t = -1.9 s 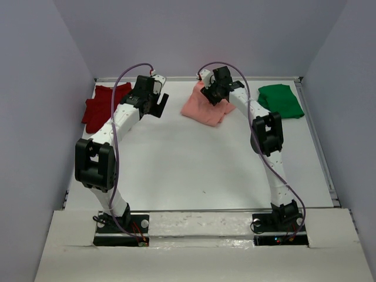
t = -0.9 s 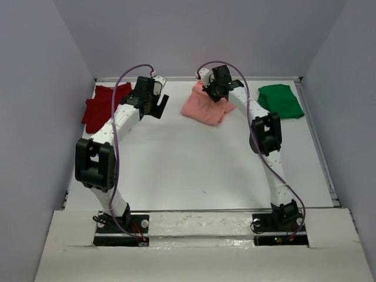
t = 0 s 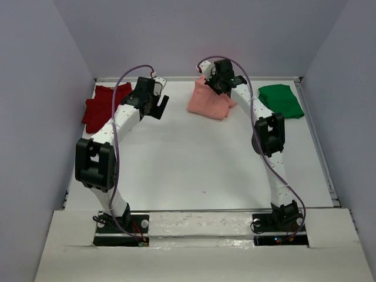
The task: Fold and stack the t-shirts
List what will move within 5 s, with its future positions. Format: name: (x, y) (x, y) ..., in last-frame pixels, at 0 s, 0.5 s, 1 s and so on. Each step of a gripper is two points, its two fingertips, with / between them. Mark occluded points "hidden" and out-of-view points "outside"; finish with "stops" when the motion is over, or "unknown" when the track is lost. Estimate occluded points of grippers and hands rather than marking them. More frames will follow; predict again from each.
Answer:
pink t-shirt: (211, 100) (213, 93) (213, 94) (213, 94) (214, 93) (214, 94) (215, 94) (216, 95) (211, 115) (212, 129) (213, 130)
robot's left gripper: (140, 105)/(158, 113) (141, 105)/(158, 113) (142, 106)/(159, 114) (147, 111)/(163, 120) (148, 112)/(164, 121) (148, 109)/(164, 118) (148, 109)/(164, 118) (149, 109)/(165, 119) (149, 109)/(165, 119) (150, 106)/(166, 116) (149, 104)/(165, 114)
robot's right gripper: (217, 86)/(217, 86) (220, 75)/(220, 75) (220, 80)/(220, 80) (222, 86)/(222, 86) (220, 87)/(230, 74) (223, 82)/(233, 68) (221, 92)/(230, 78) (220, 95)/(230, 82) (216, 113)/(225, 98) (216, 135)/(224, 119) (212, 96)/(224, 80)

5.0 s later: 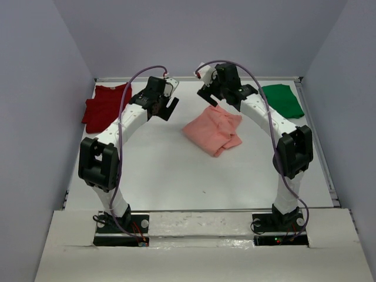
pink t-shirt: (213, 130) (213, 130) (213, 130) (213, 130) (212, 128) (208, 124) stops
robot's left gripper: (149, 104)/(165, 114) (149, 104)/(165, 112) (176, 119)/(188, 126) (189, 117)/(200, 125) (189, 125)/(200, 131) (188, 133)/(199, 140) (195, 137)/(204, 146) (172, 126)/(182, 129) (181, 131)/(189, 131) (183, 128)/(190, 127) (185, 125)/(192, 123)
robot's right gripper: (212, 96)/(224, 80) (228, 108)/(242, 99) (228, 137)/(242, 130) (230, 139)/(244, 134) (225, 127)/(238, 122) (221, 119)/(234, 114) (221, 115)/(234, 109) (243, 101)/(260, 89) (253, 122)/(270, 111) (250, 123)/(266, 112) (249, 124)/(265, 113)

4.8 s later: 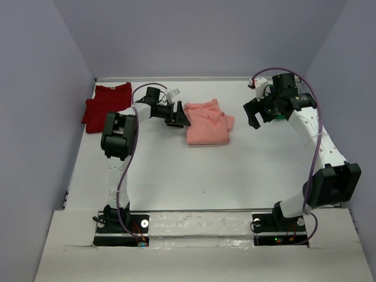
pink t-shirt: (207, 123) (208, 123) (213, 124) (217, 125) (211, 122) (193, 118) (172, 115) (154, 113) (136, 107) (126, 107) (117, 110)
robot's left gripper: (184, 126)/(191, 124) (187, 124)/(193, 122) (197, 128)/(203, 126) (200, 129)/(200, 129) (198, 124)/(198, 124) (172, 117)/(172, 117) (156, 114)/(156, 114) (139, 110)/(139, 110) (124, 98)/(124, 98) (116, 103)/(116, 103) (103, 105)/(103, 105)
robot's right gripper: (249, 123)/(265, 112) (249, 124)/(264, 113) (249, 125)/(264, 114) (249, 125)/(264, 114) (248, 125)/(263, 114) (248, 128)/(263, 117) (249, 128)/(264, 116) (247, 130)/(261, 118) (246, 134)/(261, 121) stops

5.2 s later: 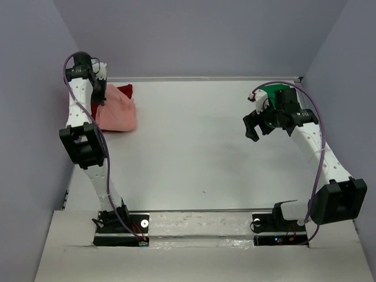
pink t-shirt: (116, 110) (115, 111) (110, 113) (109, 114) (108, 115) (106, 114) stops
robot's left gripper: (103, 104)/(103, 104) (100, 105)/(100, 105) (92, 108)/(92, 108) (91, 113)/(91, 113) (88, 116)/(88, 116) (86, 113)/(86, 113) (84, 104)/(84, 104) (84, 104)/(84, 104) (85, 108)/(85, 108) (73, 105)/(89, 112) (62, 95)/(80, 102)
robot's right gripper: (246, 135)/(260, 123) (246, 135)/(260, 123) (245, 135)/(259, 124) (245, 137)/(259, 126) stops

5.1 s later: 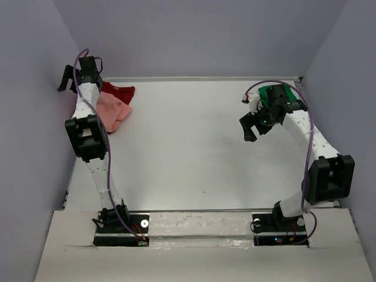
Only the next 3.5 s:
robot's left gripper: (58, 90)/(77, 97) (85, 88)/(98, 92) (110, 104)/(121, 107) (115, 112)/(125, 115) (116, 109)/(126, 111) (101, 83)/(120, 90) (104, 113)/(124, 116) (101, 111)/(122, 113)
robot's right gripper: (245, 139)/(257, 128) (245, 141)/(257, 131) (245, 143)/(258, 132) (245, 144)/(258, 134) (245, 145)/(258, 135) (249, 136)/(265, 126) (255, 142)/(274, 135) (256, 138)/(276, 132)

